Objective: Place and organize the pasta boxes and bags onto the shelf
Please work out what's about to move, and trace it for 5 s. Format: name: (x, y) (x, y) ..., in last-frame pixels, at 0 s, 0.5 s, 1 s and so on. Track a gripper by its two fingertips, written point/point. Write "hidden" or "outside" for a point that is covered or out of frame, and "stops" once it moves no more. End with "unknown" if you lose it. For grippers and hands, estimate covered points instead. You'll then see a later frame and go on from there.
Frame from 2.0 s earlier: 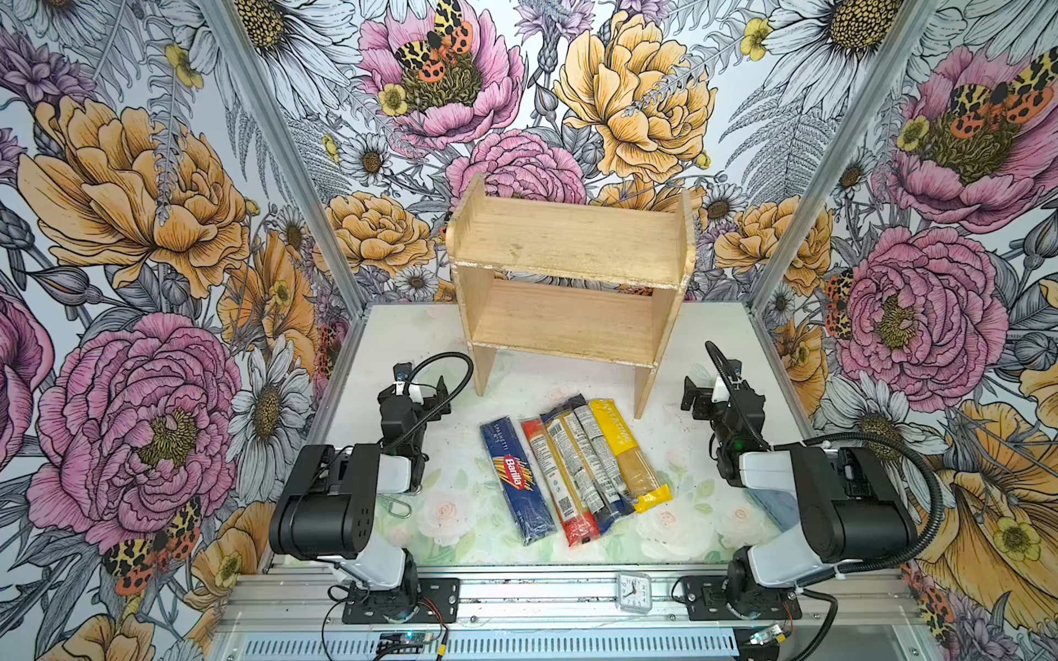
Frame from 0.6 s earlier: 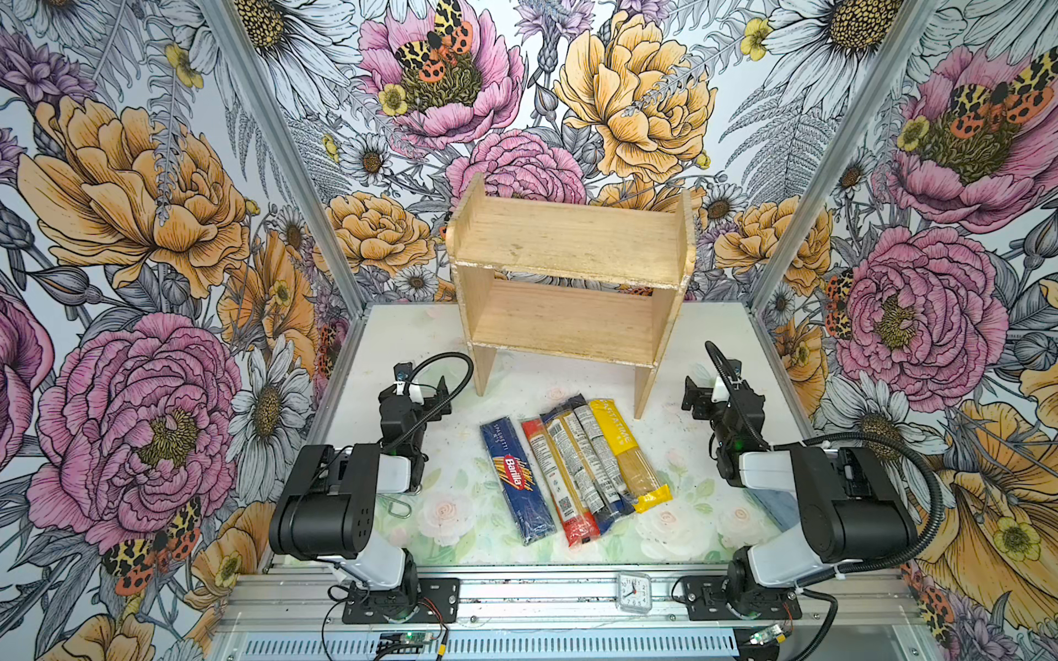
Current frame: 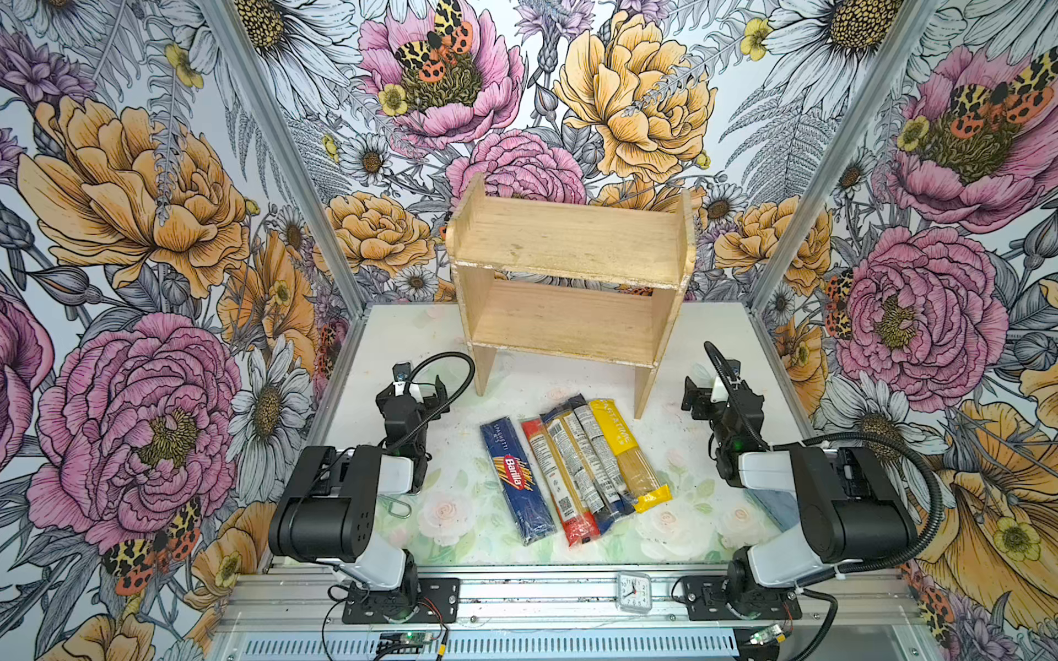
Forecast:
robot's left gripper: (397, 384)/(439, 379) (407, 369)/(451, 367) (465, 384)/(511, 386) (479, 432)/(525, 430) (479, 451)/(525, 448) (490, 472)/(536, 472) (504, 487)/(550, 488) (500, 494)/(546, 492) (509, 501)/(555, 496) (511, 515)/(557, 508) (498, 520)/(542, 507)
robot's right gripper: (688, 379)/(727, 381) (688, 380)/(726, 382) (688, 380)/(727, 382) (689, 380)/(725, 382) (684, 369)/(718, 370) (657, 411)/(680, 412) (626, 454)/(648, 452) stops

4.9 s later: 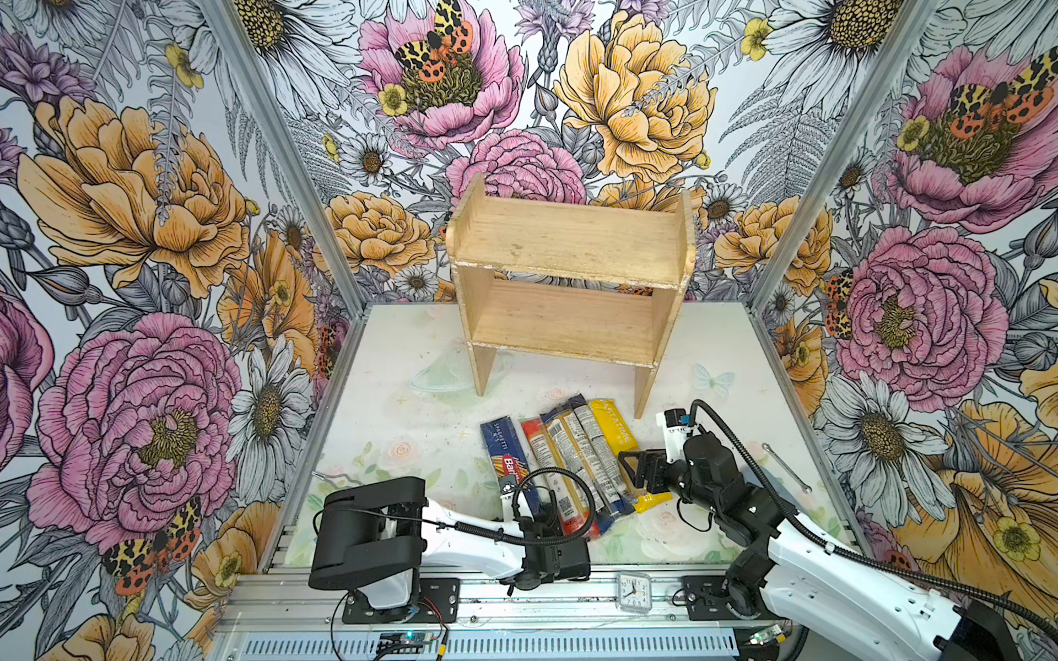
blue Barilla spaghetti box: (517, 479) (517, 479) (516, 478) (514, 478) (520, 483) (527, 489) (529, 487) (541, 473) (563, 436) (559, 370) (542, 302)
robot's left gripper: (498, 521)/(542, 508) (498, 516)/(542, 504) (500, 518)/(544, 506) (511, 517)/(531, 510) (511, 517)/(529, 511) (524, 527)/(544, 524) (522, 528)/(541, 526) (534, 521)/(554, 523) (548, 491)/(570, 496) (549, 447)/(573, 457) (519, 361)/(545, 368)

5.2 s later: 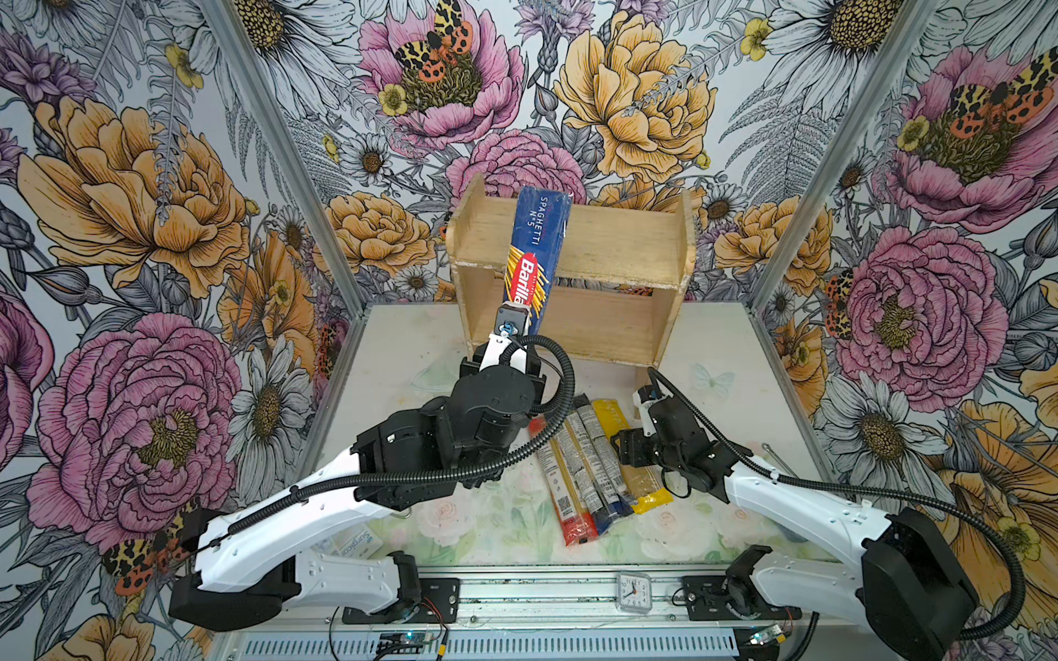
blue Barilla spaghetti box: (527, 274) (532, 238) (519, 207) (507, 198) stops
robot's left gripper: (508, 338)/(533, 344) (508, 297)/(532, 304) (497, 268)/(521, 274) (489, 255)/(512, 261) stops

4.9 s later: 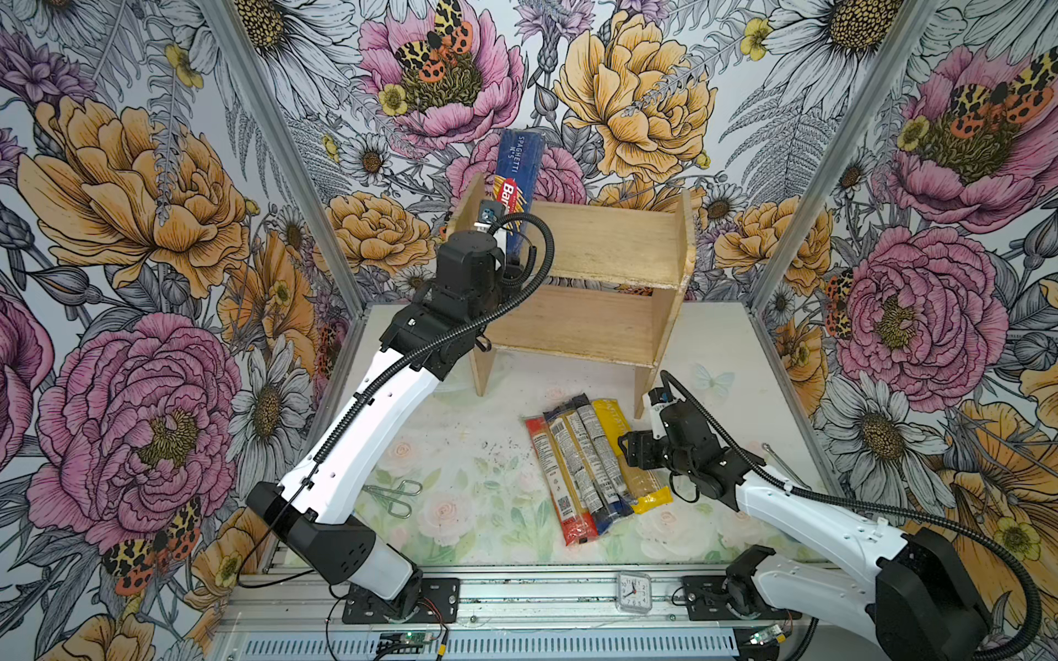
blue Barilla spaghetti box: (508, 197) (511, 220) (512, 231) stops
robot's left gripper: (492, 252)/(514, 255) (490, 234)/(518, 238) (488, 231)/(519, 235) (471, 223)/(511, 226) (438, 246)/(486, 249) (473, 333)/(524, 339) (466, 380)/(516, 383) (499, 429)/(546, 436) (536, 449)/(582, 453) (574, 472)/(620, 467) (581, 494)/(627, 483)
robot's right gripper: (619, 441)/(650, 438) (619, 441)/(650, 438) (620, 443)/(650, 440) (619, 444)/(650, 440) (616, 444)/(646, 440) (608, 449)/(635, 445) (599, 469)/(626, 461) (601, 466)/(628, 460) (619, 452)/(645, 453) (629, 452)/(656, 457) (639, 454)/(664, 462)

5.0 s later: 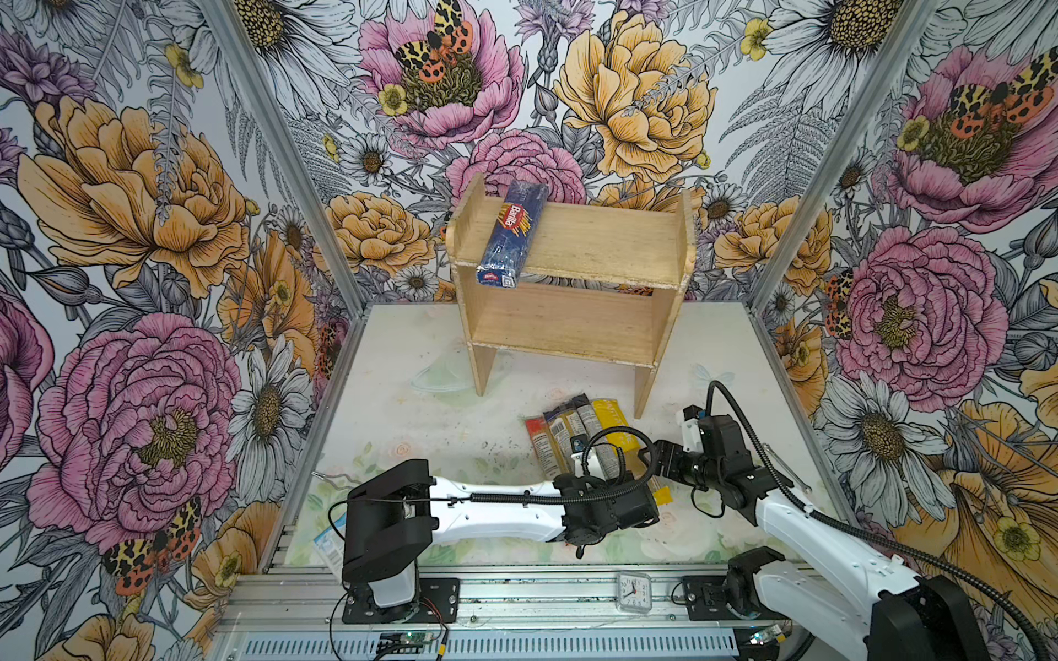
robot's left gripper: (581, 493)/(627, 483) (592, 517)/(636, 502) (589, 516)/(630, 496) (589, 515)/(626, 498) (597, 512)/(620, 501) (596, 511)/(614, 503) (581, 510)/(598, 507) (578, 508)/(594, 507) (559, 512)/(575, 511) stops

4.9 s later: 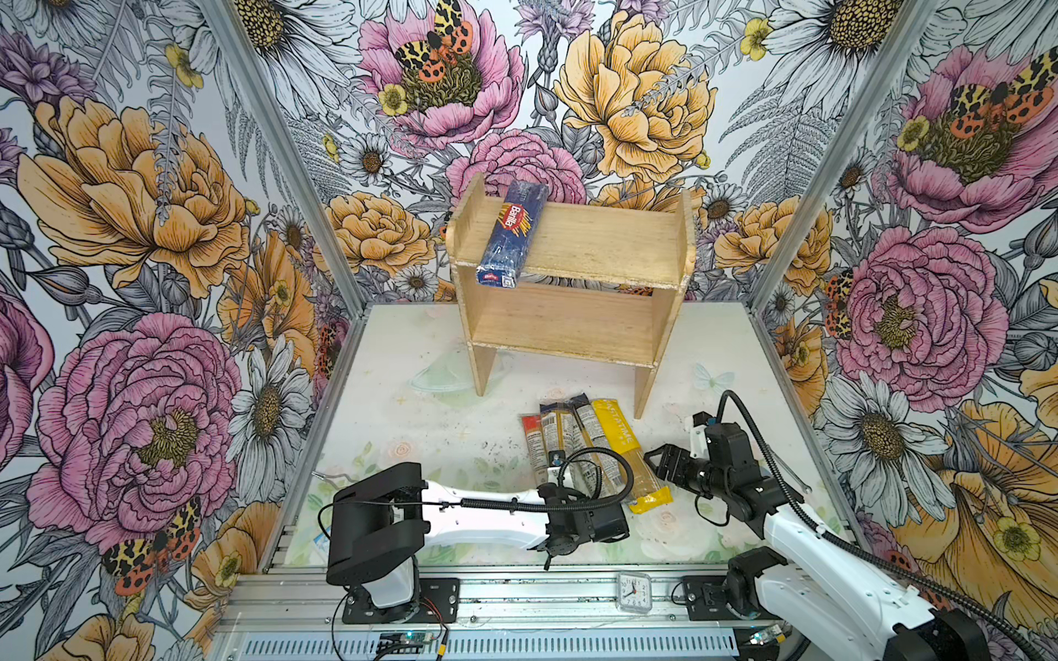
clear spaghetti bag with navy ends: (565, 466) (567, 466) (569, 463) (567, 460) (572, 438) (580, 395) (599, 350) (594, 267) (593, 237) (593, 212) (593, 205)
robot's left gripper: (555, 508)/(576, 507) (552, 508)/(578, 506) (560, 505)/(574, 503) (555, 504)/(569, 504) (556, 488)/(571, 490) (559, 456)/(576, 461) (570, 420)/(588, 428) (567, 339)/(585, 344) (573, 292)/(591, 296) (570, 275)/(587, 278) (570, 272)/(587, 275)

